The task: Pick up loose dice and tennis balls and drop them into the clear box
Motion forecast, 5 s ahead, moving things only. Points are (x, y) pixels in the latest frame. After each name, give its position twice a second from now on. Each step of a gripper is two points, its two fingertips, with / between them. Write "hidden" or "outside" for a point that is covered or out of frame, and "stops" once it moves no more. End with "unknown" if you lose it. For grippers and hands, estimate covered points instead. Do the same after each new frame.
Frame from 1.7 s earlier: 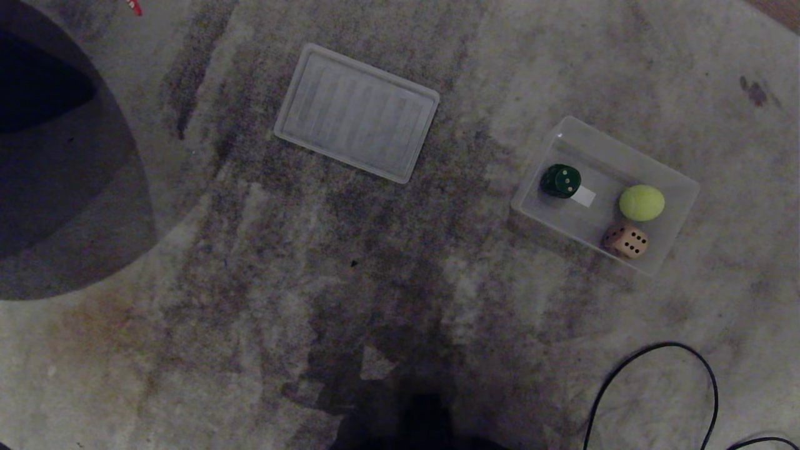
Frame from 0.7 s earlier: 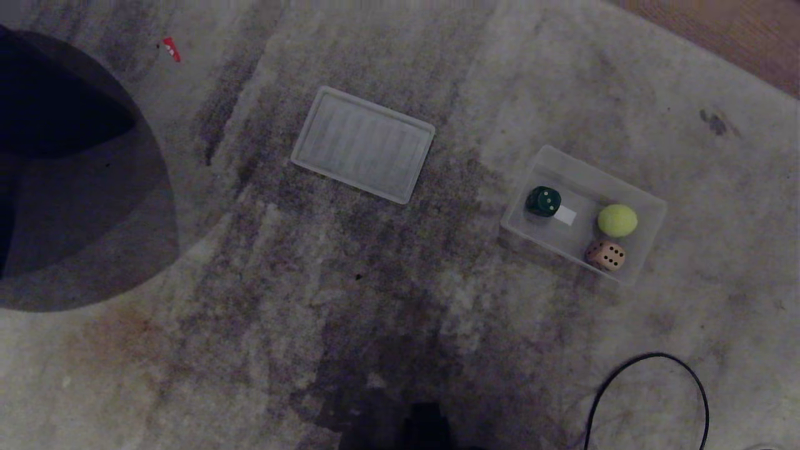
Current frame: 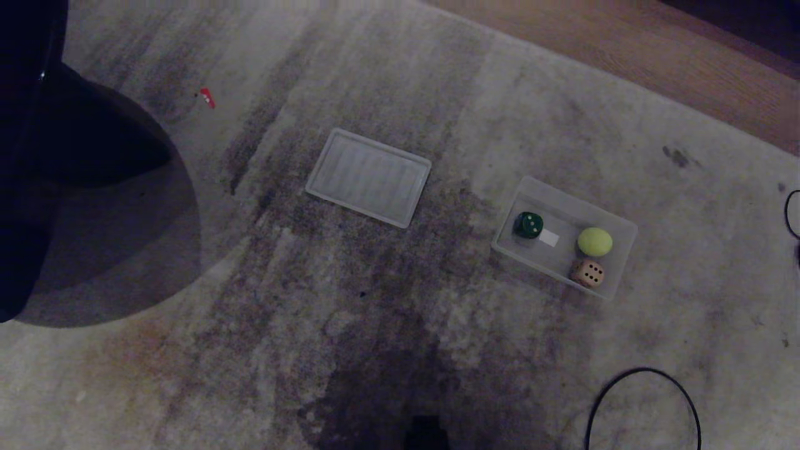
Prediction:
yellow-green tennis ball: hidden hidden hidden hidden (15, 279) (45, 286) (67, 294) (89, 302) (121, 291) (222, 251) (323, 224)

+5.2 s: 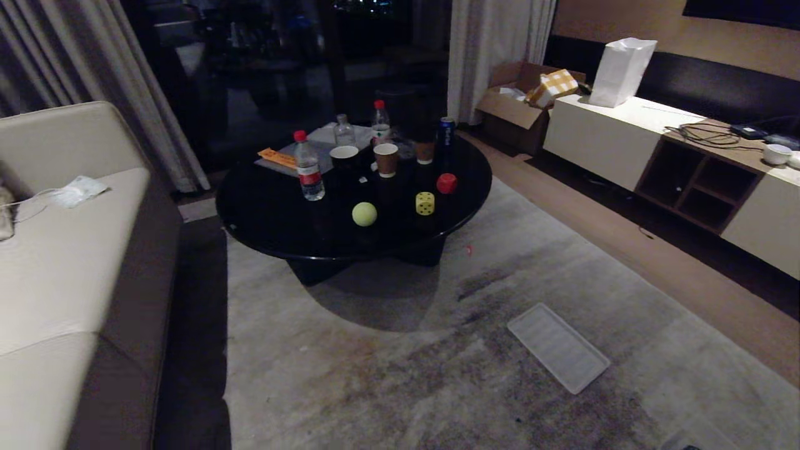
yellow-green tennis ball: (364, 214) (448, 211) (475, 216) (481, 234) (491, 264) (503, 297) (514, 330) (528, 352) (548, 356) (567, 362) (587, 367)

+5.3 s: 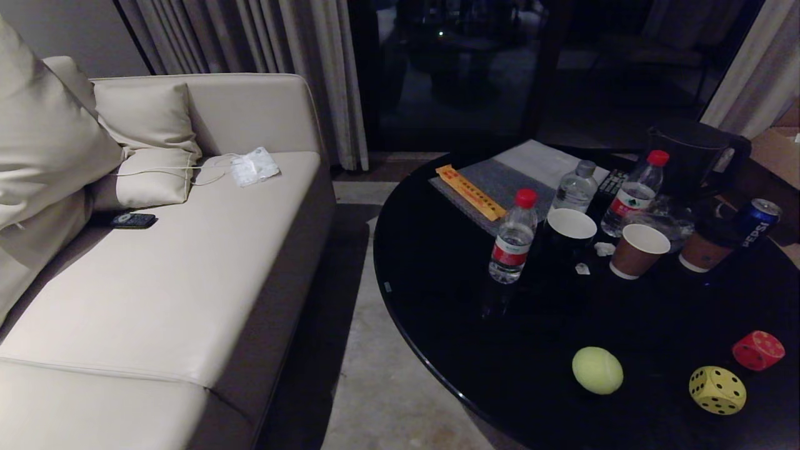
yellow-green tennis ball: (598, 370) (615, 372) (632, 375) (649, 381) (651, 381) stops
right gripper: outside outside outside outside outside outside (695, 378)/(724, 374) (665, 373)/(700, 364) (641, 383)/(685, 364) (630, 386)/(676, 364) (624, 387)/(668, 364)

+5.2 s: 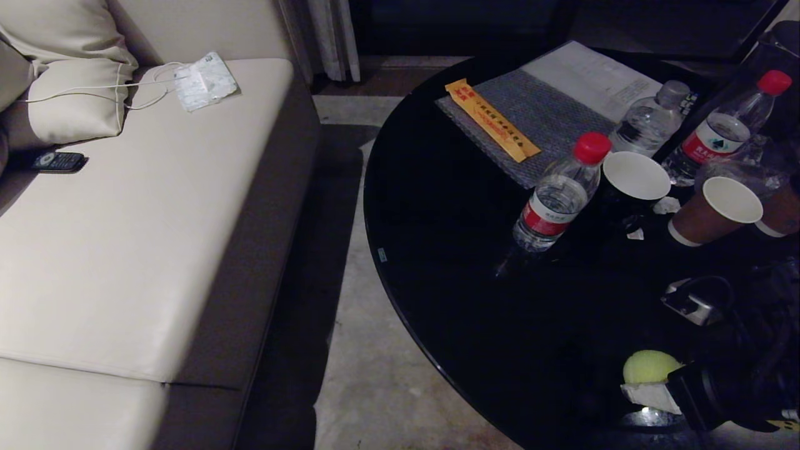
yellow-green tennis ball: (656, 379) (661, 382) (730, 392) hidden hidden hidden hidden hidden hidden hidden hidden
right gripper: (621, 387)/(665, 364) (628, 391)/(665, 369) (688, 395)/(725, 376) outside outside outside outside outside outside outside outside

